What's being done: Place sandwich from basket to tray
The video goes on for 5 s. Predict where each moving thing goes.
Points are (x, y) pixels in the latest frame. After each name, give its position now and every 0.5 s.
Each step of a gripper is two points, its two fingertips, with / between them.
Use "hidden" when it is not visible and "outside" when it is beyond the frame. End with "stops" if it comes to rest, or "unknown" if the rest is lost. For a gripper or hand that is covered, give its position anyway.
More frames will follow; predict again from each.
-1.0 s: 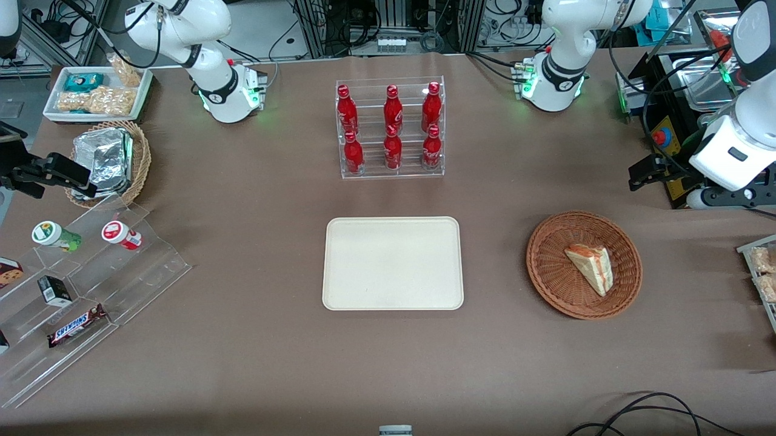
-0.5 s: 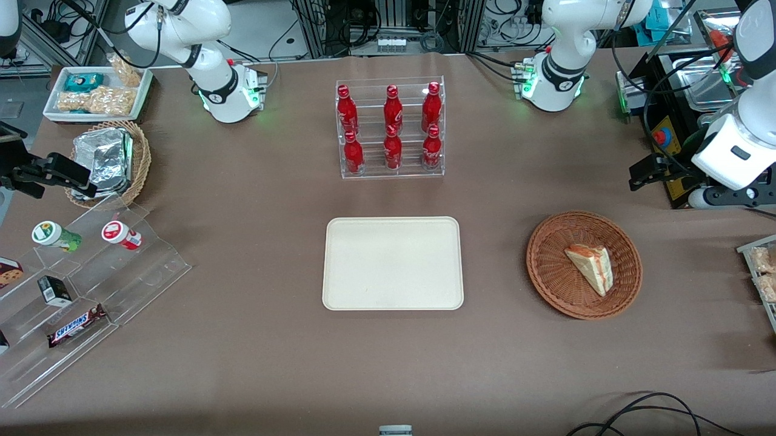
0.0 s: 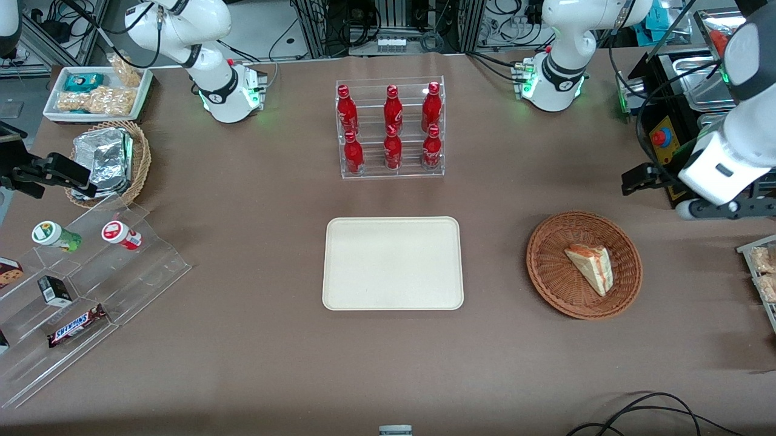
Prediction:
triangular sandwich: (590, 266) (590, 266) (590, 266) (585, 266) (554, 262) (523, 259) (481, 258) (418, 262) (391, 265) stops
gripper: (625, 191)/(671, 190) (604, 235)/(642, 232) (599, 255)/(627, 237) (588, 268)/(608, 246) (595, 260)/(601, 253) (576, 245)/(580, 241) (471, 241)/(476, 240) (413, 248)/(418, 248) (387, 251)/(392, 250) (378, 253)/(397, 250) (423, 241)/(461, 230)

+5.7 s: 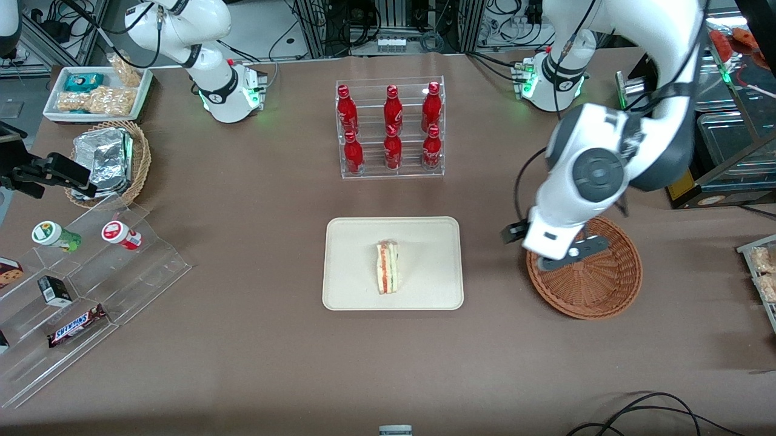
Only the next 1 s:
gripper: (514, 237)/(551, 223) (566, 214)/(605, 202) (583, 200)/(624, 194)

